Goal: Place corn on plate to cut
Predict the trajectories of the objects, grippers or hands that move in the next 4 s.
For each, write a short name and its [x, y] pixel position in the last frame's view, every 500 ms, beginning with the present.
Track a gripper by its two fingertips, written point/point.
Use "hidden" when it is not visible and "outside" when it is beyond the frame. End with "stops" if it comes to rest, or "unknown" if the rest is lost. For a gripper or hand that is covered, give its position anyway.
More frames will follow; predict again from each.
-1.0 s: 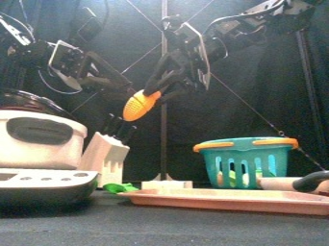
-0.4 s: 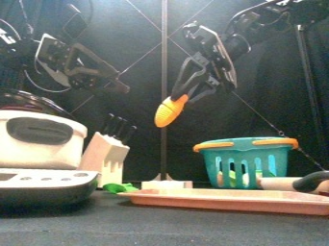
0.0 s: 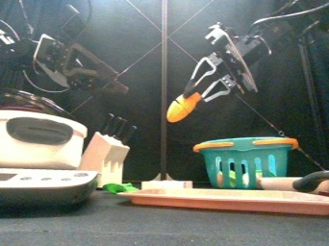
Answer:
yellow toy corn: [183, 107] [203, 112] [208, 144] [211, 163] [211, 177] [204, 182] [193, 183] [184, 182] [182, 182]
left gripper: [119, 74]/[127, 91] [118, 75]/[126, 91] [116, 78]/[125, 93] [115, 78]/[125, 94] stops
right gripper: [185, 97]/[201, 100] [202, 103]/[220, 106] [204, 137]/[224, 141] [206, 156]/[228, 159] [204, 176]/[230, 176] [195, 186]/[226, 186] [181, 184]/[217, 187] [161, 182]/[204, 189] [157, 185]/[201, 192]

